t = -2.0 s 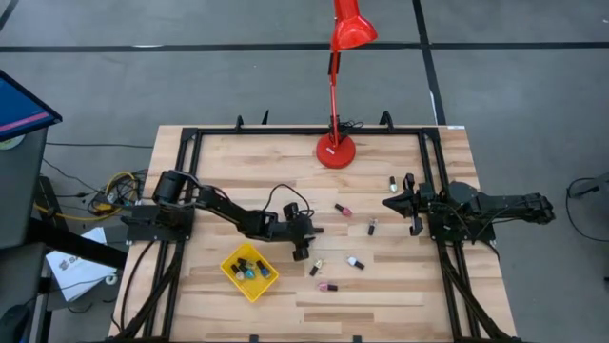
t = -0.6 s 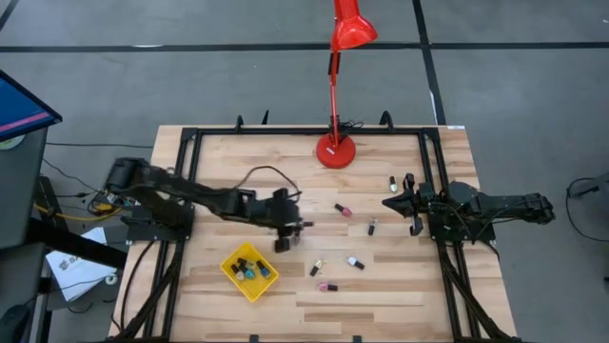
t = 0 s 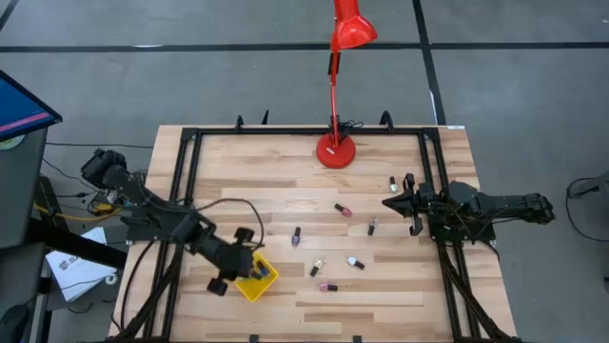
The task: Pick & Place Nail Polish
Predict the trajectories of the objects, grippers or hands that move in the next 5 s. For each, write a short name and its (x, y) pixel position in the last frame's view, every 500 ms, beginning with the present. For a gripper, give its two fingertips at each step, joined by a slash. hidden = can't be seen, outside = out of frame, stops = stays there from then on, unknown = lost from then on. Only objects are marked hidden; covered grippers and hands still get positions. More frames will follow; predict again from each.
amber nail polish bottle: (255, 275) (251, 274) (248, 279) (249, 284) (249, 290) stops
robot's left gripper: (252, 268)/(249, 275) (250, 268)/(246, 275) (249, 274)/(244, 280) (250, 278)/(245, 284) (251, 284)/(245, 290) (251, 285)/(244, 292) (262, 266)/(256, 277) (293, 213)/(294, 225) (307, 222)/(311, 232) (301, 230)/(305, 240) (291, 220)/(296, 229)

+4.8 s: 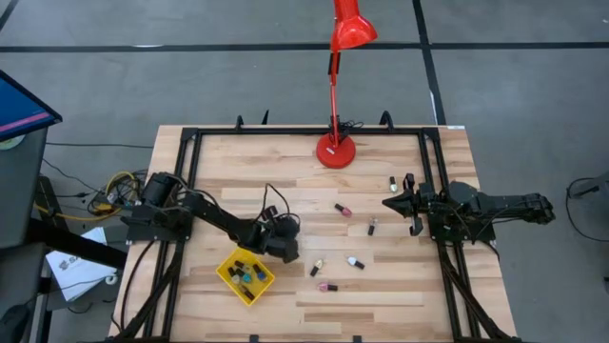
purple nail polish bottle: hidden hidden hidden (287, 235) (248, 280) (250, 285) stops
robot's left gripper: (291, 223)/(296, 233) (289, 224)/(293, 232) (292, 228)/(292, 231) (290, 232)/(289, 235) (252, 279)/(250, 282) (253, 285)/(252, 288) (256, 284)/(254, 288) (257, 282)/(255, 287) (267, 258)/(265, 265) (250, 205)/(250, 212) (210, 169)/(210, 169)
robot's right gripper: (383, 202)/(383, 202) (383, 202)/(383, 202) (383, 202)/(383, 202) (383, 202)/(383, 202) (383, 202)/(383, 202) (383, 202)/(383, 202) (383, 202)/(383, 202) (383, 202)/(383, 202) (383, 201)/(383, 201) (389, 186)/(389, 186) (392, 166)/(394, 164)

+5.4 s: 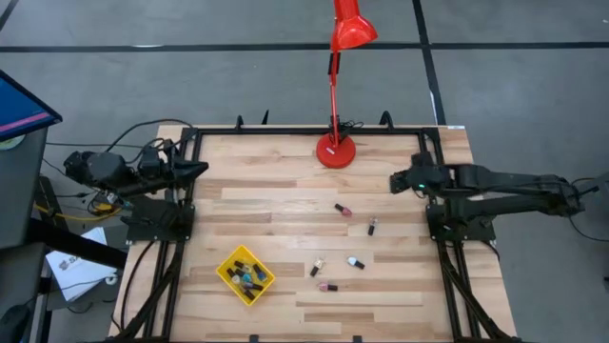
off-white nail polish bottle: hidden hidden hidden hidden hidden (260, 221) hidden hidden hidden (254, 268) (254, 268)
robot's left gripper: (209, 164)/(209, 165) (202, 168)/(202, 168) (211, 181)/(211, 181) (213, 183)/(213, 183) (213, 183)/(213, 183) (213, 183)/(213, 183) (213, 183)/(213, 183) (214, 183)/(214, 183) (214, 183)/(214, 183) (214, 183)/(214, 183) (214, 189)/(214, 189)
robot's right gripper: (394, 173)/(404, 171) (387, 186)/(400, 183) (385, 190)/(396, 187) (387, 190)/(391, 188) (341, 183)/(345, 181) (273, 221)/(276, 217) (244, 261)/(246, 255) (249, 273)/(250, 267) (250, 276)/(252, 265) (277, 229)/(281, 215) (324, 219)/(330, 207)

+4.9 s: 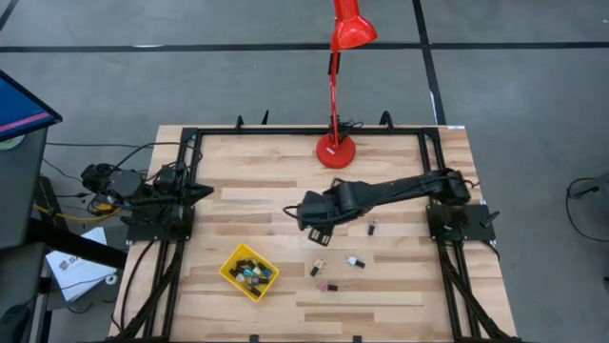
rose pink nail polish bottle: hidden hidden hidden hidden hidden (344, 210) hidden hidden hidden hidden (279, 214)
robot's left gripper: (214, 189)/(214, 189) (227, 199)/(227, 199) (231, 225)/(231, 225) (233, 218)/(233, 218) (238, 190)/(238, 190) (238, 184)/(238, 184) (239, 188)/(239, 188) (239, 189)/(239, 189) (239, 188)/(239, 188) (237, 198)/(237, 198) (236, 200)/(236, 200)
robot's right gripper: (320, 217)/(326, 205) (340, 217)/(347, 207) (339, 216)/(345, 205) (338, 211)/(345, 202) (340, 210)/(348, 201) (338, 203)/(345, 192) (337, 216)/(344, 204) (339, 212)/(342, 209) (331, 210)/(333, 208) (308, 207)/(309, 205) (276, 217)/(278, 215)

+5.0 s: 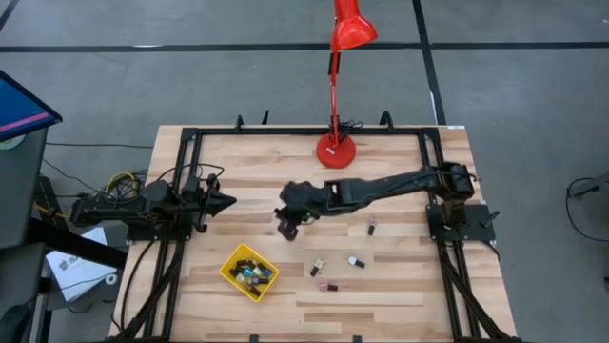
rose pink nail polish bottle: (280, 212) (265, 233) (245, 252) hidden hidden hidden hidden (264, 273) stops
robot's right gripper: (277, 216)/(279, 213) (263, 234)/(264, 231) (243, 255)/(243, 252) (240, 271)/(240, 268) (252, 274)/(252, 271) (257, 274)/(257, 270) (258, 275)/(257, 268) (265, 255)/(265, 241) (290, 262)/(289, 249) (303, 270)/(301, 257) (306, 271)/(305, 258)

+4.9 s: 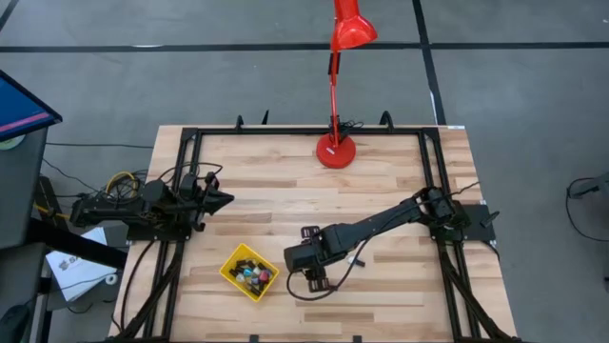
robot's left gripper: (234, 197)/(234, 198) (235, 197)/(235, 197) (241, 201)/(241, 201) (242, 201)/(242, 202) (231, 184)/(231, 185) (231, 176)/(231, 177) (233, 177)/(233, 177) (235, 198)/(235, 199) (234, 201)/(234, 202) (239, 200)/(239, 201) (239, 203)/(239, 204)

